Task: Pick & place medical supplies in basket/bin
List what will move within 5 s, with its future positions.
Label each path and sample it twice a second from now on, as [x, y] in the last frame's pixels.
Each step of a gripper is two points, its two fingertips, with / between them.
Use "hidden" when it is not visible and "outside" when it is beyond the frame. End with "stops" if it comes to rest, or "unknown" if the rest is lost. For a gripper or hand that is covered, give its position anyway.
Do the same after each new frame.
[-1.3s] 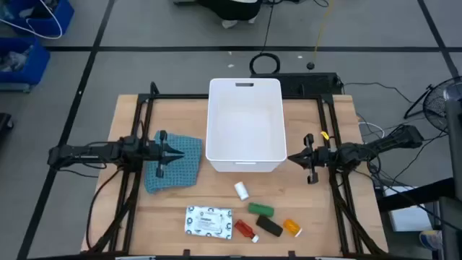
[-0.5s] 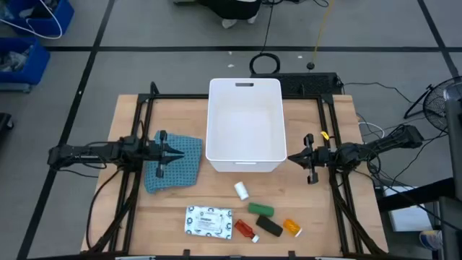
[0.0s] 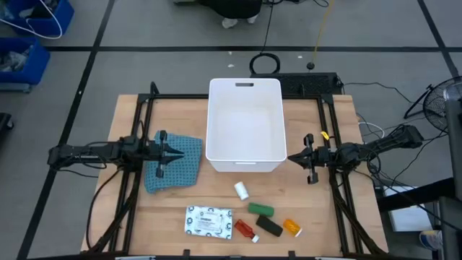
robot's left gripper: [184, 154]/[184, 157] [184, 154]/[184, 157] [184, 154]/[184, 157] [184, 154]/[184, 157] [183, 153]/[183, 155] [184, 154]/[183, 157] [201, 164]/[200, 168] [220, 195]/[219, 199] [237, 215]/[230, 229] [240, 227]/[229, 239] [238, 222]/[226, 232]

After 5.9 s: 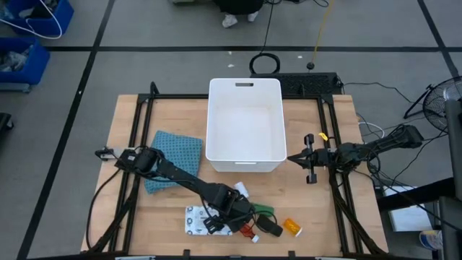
white patterned wipes pack: [209, 222] [209, 221] [209, 219] [200, 201] [177, 166] [163, 138] [168, 116] [201, 108] [246, 119] [248, 137] [247, 140]
robot's left gripper: [236, 217]/[224, 225] [230, 223]/[228, 224] [222, 220]/[222, 220] [206, 211]/[206, 211] [171, 154]/[171, 154] [154, 119]/[154, 119] [149, 106]/[149, 106] [202, 93]/[202, 93] [251, 102]/[251, 102] [250, 121]/[250, 121] [249, 116]/[251, 122]

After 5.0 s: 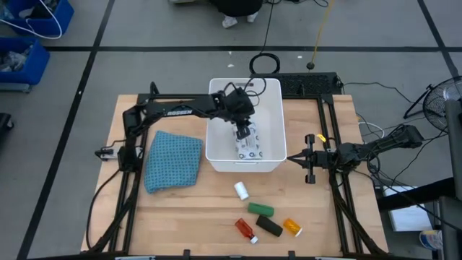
robot's left gripper: [249, 116]/[251, 122] [211, 120]/[211, 123] [193, 139]/[193, 139] [190, 150]/[190, 150] stops
robot's right gripper: [287, 160]/[287, 160] [287, 160]/[287, 160] [287, 160]/[287, 160] [286, 160]/[286, 160] [288, 161]/[288, 161] [287, 173]/[287, 173] [288, 207]/[288, 206] [290, 222]/[295, 208] [289, 228]/[297, 214] [289, 234]/[296, 219] [293, 228]/[299, 216]

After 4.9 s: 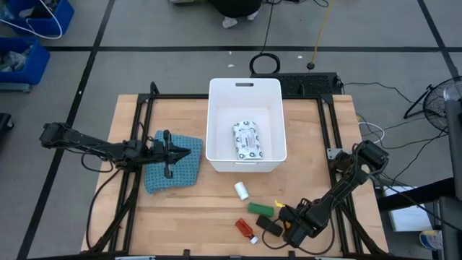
orange pill bottle: [292, 227] hidden [282, 206] [294, 198] [295, 171] [267, 126] [248, 104] [251, 107] hidden hidden [256, 109]
robot's right gripper: [292, 229]/[299, 216] [294, 222]/[297, 216] [281, 210]/[280, 201] [292, 204]/[288, 194] [290, 176]/[289, 166] [259, 128]/[261, 119] [244, 109]/[245, 101] [253, 113]/[254, 106] [255, 123]/[256, 116] [255, 121]/[258, 109] [252, 113]/[254, 104]

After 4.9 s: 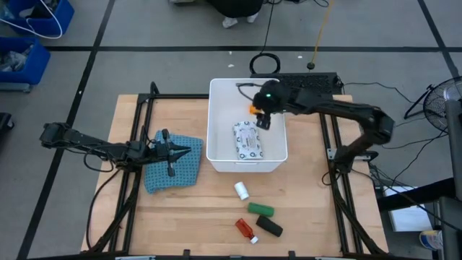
robot's left gripper: [191, 148]/[191, 150] [191, 148]/[191, 150] [191, 149]/[191, 151] [191, 149]/[191, 151] [190, 145]/[191, 147] [205, 166]/[205, 168] [234, 203]/[233, 205] [246, 232]/[237, 245] [251, 219]/[240, 237] [250, 217]/[239, 233] [248, 219]/[241, 230]
robot's right gripper: [254, 113]/[257, 102] [266, 128]/[265, 127] [284, 155]/[284, 155] [283, 162]/[283, 162] stops

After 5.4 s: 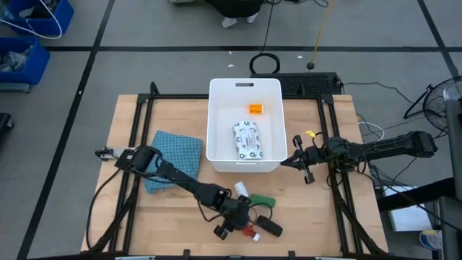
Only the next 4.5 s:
red bottle with white cap: [247, 230] [231, 212] [203, 174] [184, 141] [185, 125] [186, 109] [213, 109] [241, 109] [243, 117] [242, 120]
robot's left gripper: [244, 224]/[239, 230] [229, 208]/[224, 216] [194, 163]/[193, 173] [183, 142]/[184, 151] [182, 135]/[185, 143] [185, 109]/[191, 116] [232, 101]/[235, 110] [240, 108]/[242, 115] [237, 116]/[239, 122] [236, 119]/[238, 126]
robot's right gripper: [281, 162]/[281, 162] [281, 163]/[281, 163] [281, 163]/[281, 163] [284, 160]/[284, 160] [286, 153]/[286, 153] stops

